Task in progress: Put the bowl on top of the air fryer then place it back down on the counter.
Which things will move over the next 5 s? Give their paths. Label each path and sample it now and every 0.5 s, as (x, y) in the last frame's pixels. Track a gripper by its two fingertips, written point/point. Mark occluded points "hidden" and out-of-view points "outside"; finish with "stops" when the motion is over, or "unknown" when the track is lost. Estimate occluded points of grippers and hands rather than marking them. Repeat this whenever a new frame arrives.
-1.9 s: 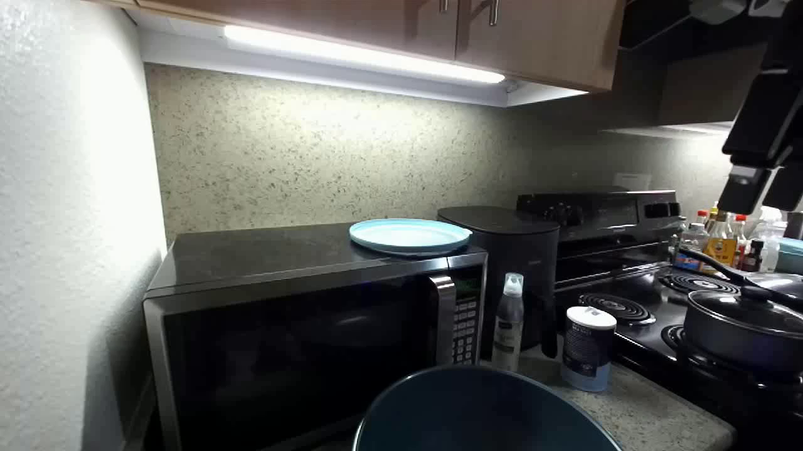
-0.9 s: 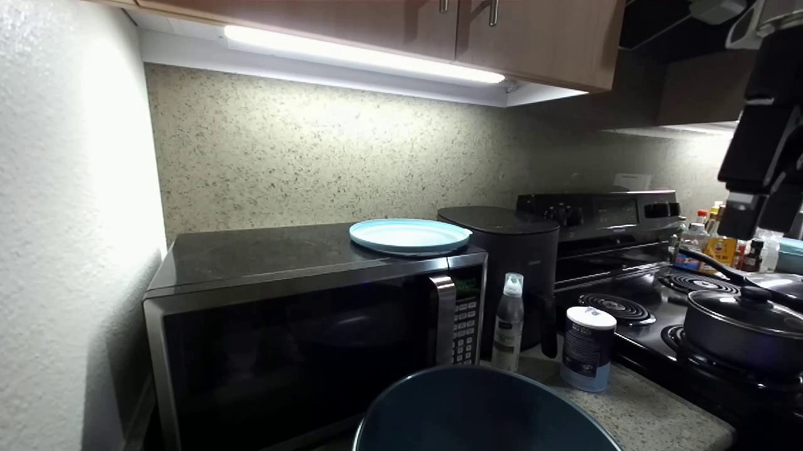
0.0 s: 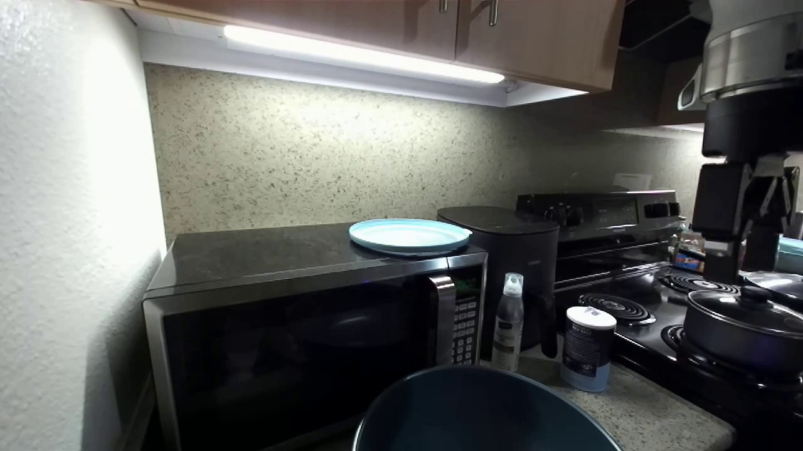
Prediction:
gripper: (759, 270)/(720, 282) (751, 332)/(717, 356) (747, 351)/(713, 378) (691, 362)/(655, 386) (668, 391)/(630, 416) (650, 388)/(611, 412) (638, 400)/(599, 425) (634, 405)/(592, 428) (619, 417)/(589, 432) (605, 424)/(596, 428) (599, 424)/(595, 425)

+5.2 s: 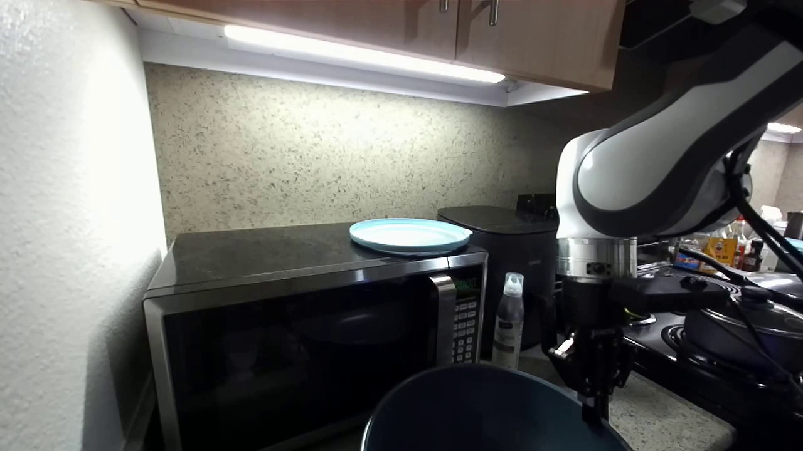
large dark blue bowl: (497, 440) (514, 436) (530, 434) (532, 435) (532, 435) (532, 435) (532, 435) (530, 435) (523, 437) stops
gripper: (598, 423)/(593, 424) (606, 397)/(601, 397) (619, 383)/(613, 383) (624, 385)/(609, 385) (643, 408)/(600, 412) (652, 419)/(595, 423) (649, 421)/(591, 426) (649, 425)/(591, 431) (639, 435)/(602, 439) (621, 436)/(613, 437) (616, 421)/(611, 422)

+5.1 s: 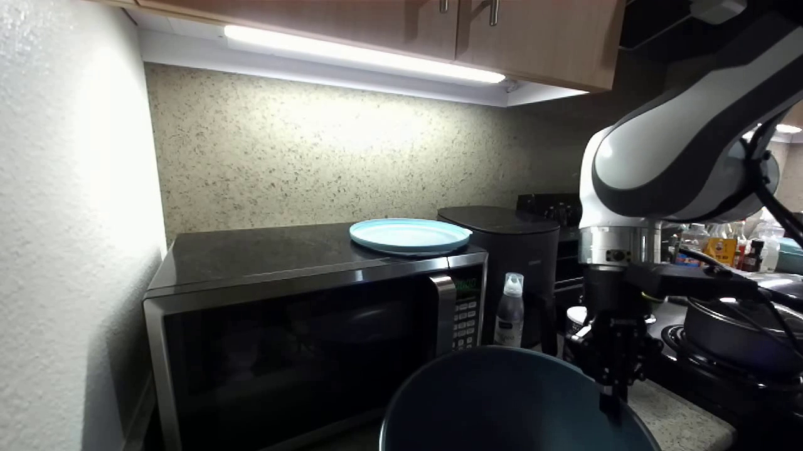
large dark blue bowl: (519, 432) (532, 412) (540, 402) (543, 385) (548, 371) (552, 358) (565, 302) (584, 229) (598, 215) (607, 199) (607, 180)
gripper: (616, 415)/(611, 415) (631, 379)/(626, 379) (638, 379)/(633, 379) (638, 359)/(633, 359) (648, 333)/(642, 332) (649, 330)/(643, 329) (661, 290)/(656, 288) (699, 226)/(693, 224) (693, 228)/(688, 226) (710, 220)/(705, 217) (704, 219)/(698, 216)

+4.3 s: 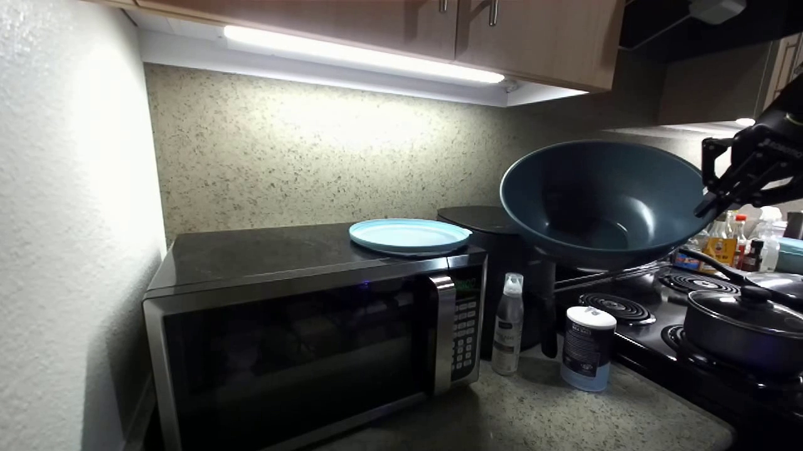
large dark blue bowl: (607, 205) (607, 186) (607, 169) (604, 172) (578, 172) (570, 174) (549, 189) (541, 194) stops
gripper: (704, 220)/(699, 217) (709, 228)/(704, 225) (694, 190)/(689, 187) (687, 195)/(683, 192) (658, 191)/(654, 188) (647, 192)/(643, 189) (628, 208)/(624, 205) (618, 205)/(614, 203) (617, 204)/(613, 202) (614, 201)/(610, 198) (612, 196)/(609, 194)

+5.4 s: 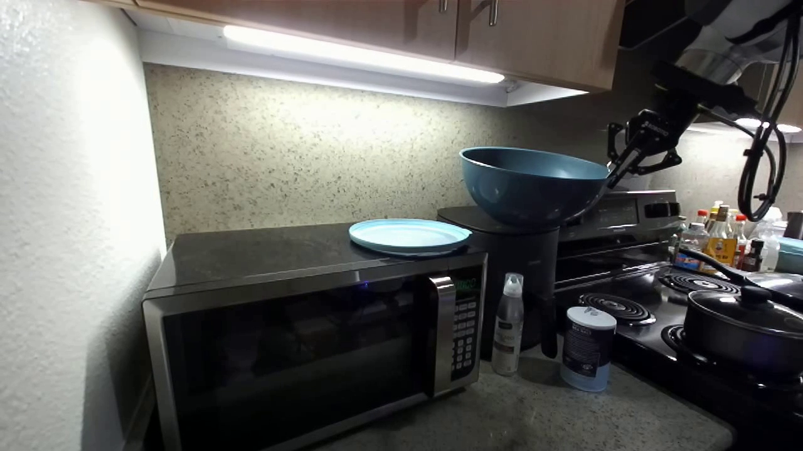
gripper: (609, 189)/(605, 187) (609, 188)/(606, 186) (608, 186)/(604, 184) (615, 189)/(611, 187) (617, 186)/(612, 184) (615, 183)/(607, 179) (627, 182)/(598, 167) (631, 182)/(597, 165) (632, 182)/(596, 164) (636, 196)/(590, 178) (617, 200)/(589, 189)

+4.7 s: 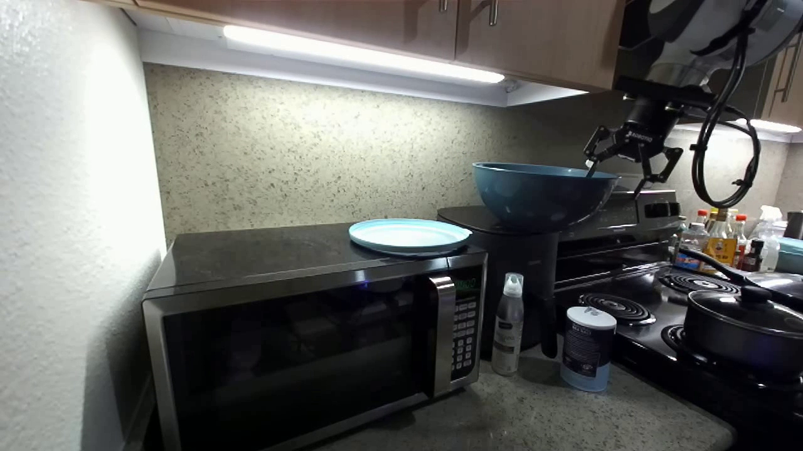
large dark blue bowl: (545, 195) (535, 195) (526, 195) (523, 197) (521, 200) (518, 202) (521, 202) (537, 205) (545, 219) (552, 244) (558, 284)
gripper: (632, 200)/(588, 183) (611, 198)/(590, 190) (601, 196)/(597, 195) (601, 196)/(597, 195) (600, 195)/(596, 195) (599, 196)/(595, 195) (599, 194)/(595, 194) (616, 193)/(613, 193) (626, 207)/(622, 207) (626, 214)/(622, 214) (626, 245)/(623, 245)

